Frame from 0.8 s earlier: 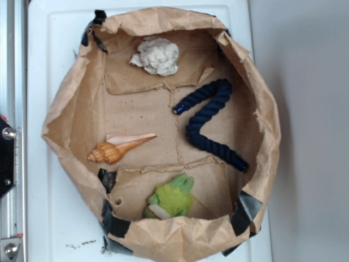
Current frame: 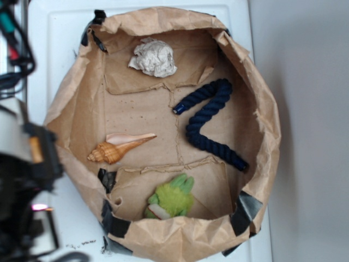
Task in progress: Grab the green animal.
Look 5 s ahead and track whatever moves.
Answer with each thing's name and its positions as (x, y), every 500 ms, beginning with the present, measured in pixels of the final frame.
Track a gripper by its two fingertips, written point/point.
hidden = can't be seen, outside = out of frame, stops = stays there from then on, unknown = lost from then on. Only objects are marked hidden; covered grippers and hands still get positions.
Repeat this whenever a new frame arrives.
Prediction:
black robot gripper: outside outside outside (81, 121)/(90, 170) (97, 129)/(106, 178) (116, 139)/(127, 187) (147, 146)/(159, 194) (146, 150)/(157, 196) (149, 156)/(161, 202) (163, 175)/(173, 216) (167, 183)/(175, 217)

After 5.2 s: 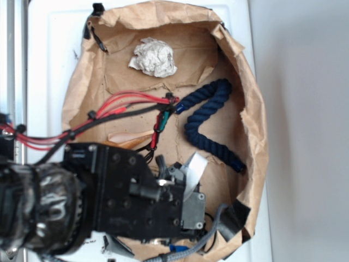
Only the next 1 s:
black robot gripper: (167, 185)/(174, 215) (171, 189)/(176, 207) (192, 150)/(198, 169)

